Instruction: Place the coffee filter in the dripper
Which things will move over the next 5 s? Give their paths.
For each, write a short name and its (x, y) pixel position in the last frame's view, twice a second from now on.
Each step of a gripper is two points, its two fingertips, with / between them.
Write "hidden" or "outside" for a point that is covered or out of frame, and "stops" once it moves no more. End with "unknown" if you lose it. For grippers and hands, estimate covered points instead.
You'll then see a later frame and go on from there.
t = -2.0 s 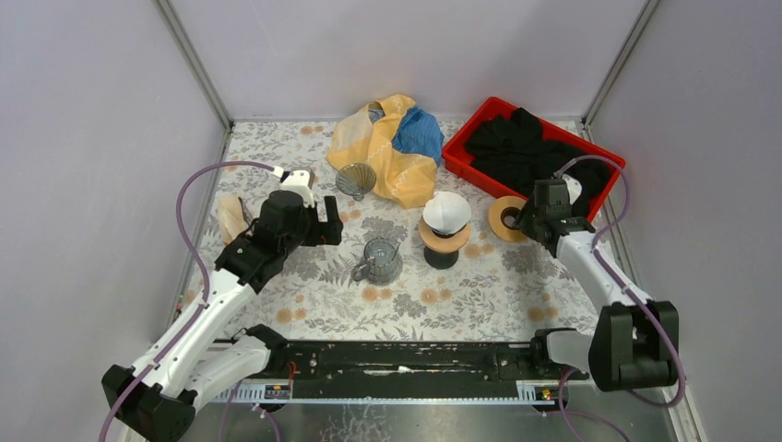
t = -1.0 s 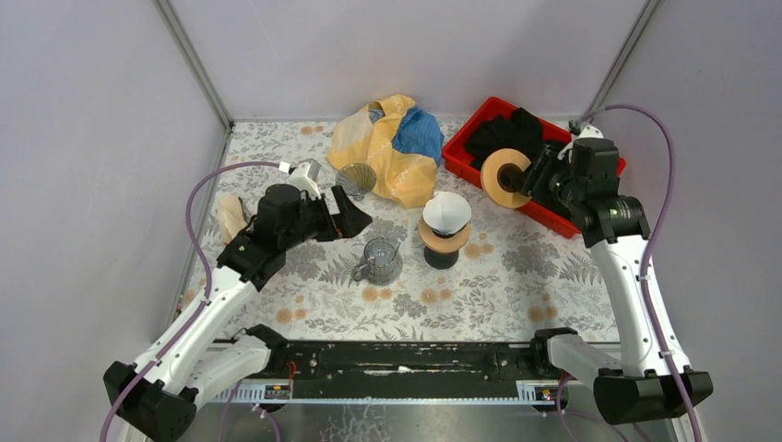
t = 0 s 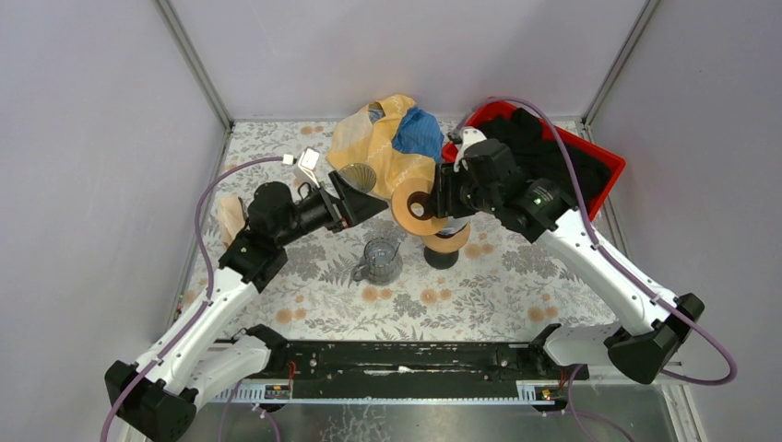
wooden ring holder: (418, 206) (399, 214) (391, 222) (383, 231) (380, 240) (380, 244) stops
robot's left gripper: (371, 209)/(388, 202) (377, 218)/(385, 213) (375, 223)/(377, 222) (368, 235)/(369, 234) (366, 247)/(368, 245) (368, 251)/(370, 249) (367, 250)/(368, 248) (362, 254)/(367, 248) (353, 254)/(365, 242) (343, 243)/(366, 228) (329, 218)/(353, 201)
robot's right gripper: (427, 204)/(444, 201) (407, 209)/(424, 204) (399, 214)/(416, 208) (393, 212)/(422, 202) (431, 214)/(468, 203) (455, 211)/(495, 204) (459, 211)/(499, 204) (459, 212)/(499, 205) (459, 212)/(500, 205) (467, 213)/(508, 207) (484, 216)/(526, 213)

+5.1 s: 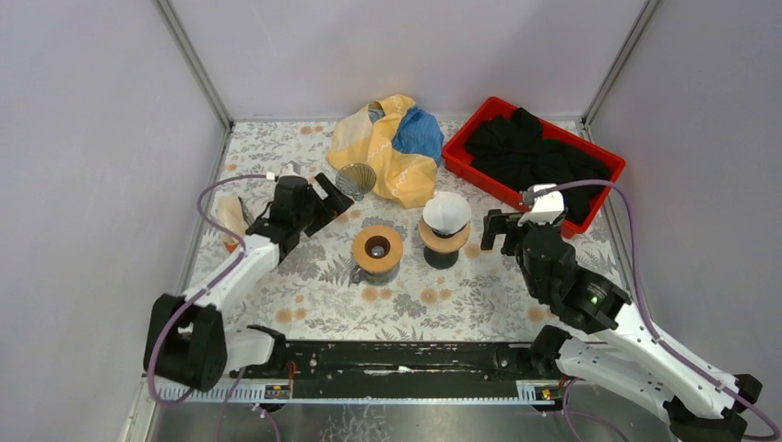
ribbed glass dripper: (356, 181) (356, 181) (356, 181) (354, 179) (350, 177) (350, 193) (369, 219) (375, 233) (374, 240) stops
robot's left gripper: (329, 217)/(352, 199) (333, 195)/(346, 182) (340, 190)/(346, 183) (342, 186)/(343, 185) (335, 181)/(336, 180) (333, 193)/(334, 193) (357, 219)/(358, 219) (362, 231)/(363, 231) (360, 238)/(361, 238) stops
robot's right gripper: (486, 217)/(528, 214) (488, 217)/(530, 215) (484, 217)/(526, 214) (484, 217)/(526, 214) (483, 216)/(525, 212) (470, 210)/(512, 203) (453, 215)/(492, 204) (432, 220)/(469, 204) (406, 222)/(437, 205) (387, 225)/(411, 211) (383, 233)/(402, 223)

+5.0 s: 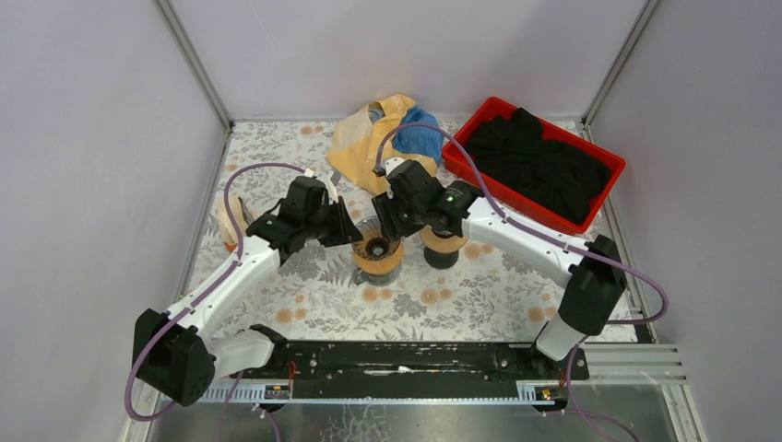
robot's left gripper: (362, 237)/(363, 237) (361, 237)/(362, 237) (360, 238)/(361, 238) (360, 239)/(361, 239) (360, 239)/(361, 239) (360, 239)/(362, 239) (357, 242)/(362, 241) (351, 237)/(363, 235) (337, 230)/(358, 226) (297, 221)/(324, 213) (252, 213)/(279, 200)
robot's right gripper: (383, 234)/(401, 224) (389, 236)/(399, 230) (387, 236)/(393, 233) (387, 236)/(392, 233) (387, 237)/(393, 234) (387, 237)/(393, 234) (384, 239)/(391, 235) (385, 241)/(399, 234) (381, 232)/(400, 221) (401, 218)/(432, 202) (444, 223)/(483, 208)

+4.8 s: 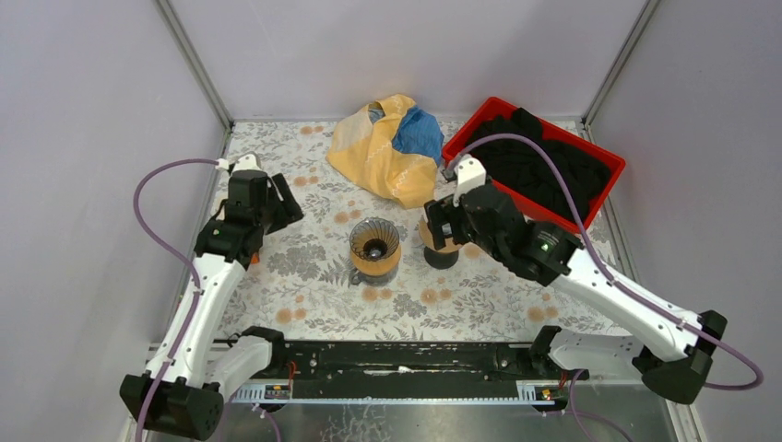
white paper coffee filter: hidden hidden (235, 222) (235, 222) (235, 222) (234, 221) (234, 219) (233, 214) (237, 197) (274, 194) (316, 197)
robot's left gripper: (271, 218)/(298, 206) (234, 213)/(254, 202) (222, 215)/(233, 208) (226, 223)/(233, 219) (227, 221)/(233, 217) (228, 225)/(235, 220) (232, 219)/(232, 219) (224, 201)/(224, 201) (225, 178)/(225, 178) (275, 187)/(275, 187) (320, 191)/(320, 191)
robot's right gripper: (429, 223)/(464, 207) (463, 217)/(503, 206) (465, 214)/(506, 204) (466, 215)/(507, 205) (466, 214)/(507, 204) (465, 215)/(507, 205) (465, 215)/(506, 205) (464, 217)/(505, 206) (461, 213)/(502, 201) (437, 214)/(475, 194) (402, 219)/(434, 194)

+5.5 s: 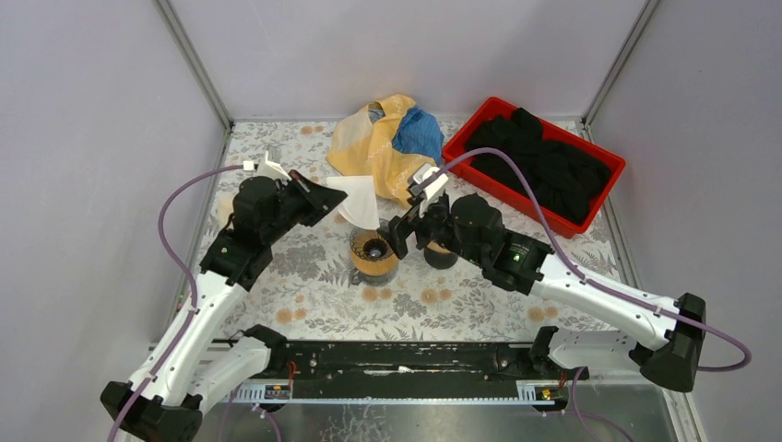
white paper coffee filter: (356, 199) (367, 202) (372, 204) (373, 205) (373, 205) (372, 205) hidden hidden hidden hidden (374, 228)
robot's left gripper: (345, 193)/(345, 193) (362, 198)/(362, 198) (367, 198)/(367, 198) (367, 199)/(367, 199) (367, 200)/(368, 198) (351, 195)/(368, 183) (317, 199)/(340, 185) (332, 222)/(358, 208) (339, 233)/(365, 220) (342, 240)/(366, 229) (339, 240)/(363, 234)
robot's right gripper: (378, 229)/(407, 200) (362, 228)/(391, 201) (367, 216)/(397, 195) (375, 206)/(401, 191) (385, 204)/(388, 202) (379, 204)/(379, 204) (376, 214)/(376, 214) (379, 220)/(379, 220) (378, 227)/(378, 227) (378, 232)/(379, 232) (384, 229)/(387, 228)

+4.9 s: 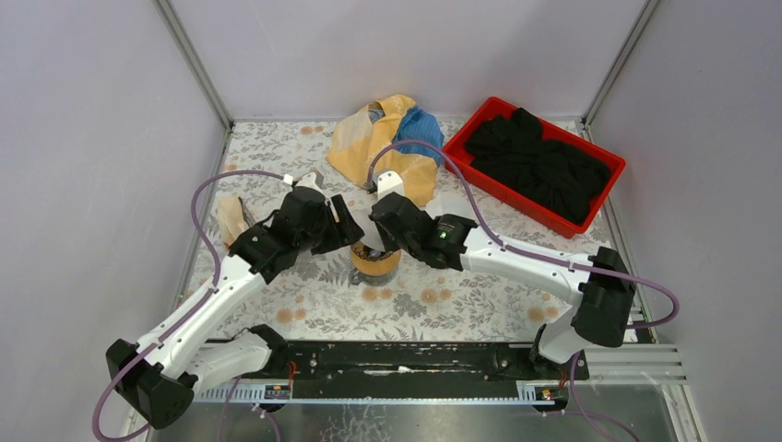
robot's left gripper: (340, 240)/(364, 232) (336, 244)/(361, 239) (333, 248)/(359, 245) (331, 251)/(356, 249) (331, 251)/(356, 248) (331, 252)/(356, 249) (332, 252)/(358, 249) (332, 252)/(358, 250) (330, 251)/(359, 248) stops
robot's right gripper: (384, 229)/(385, 229) (386, 226)/(396, 222) (386, 223)/(400, 217) (383, 227)/(398, 220) (381, 232)/(396, 225) (382, 235)/(395, 228) (382, 241)/(394, 234) (379, 237)/(398, 227) stops

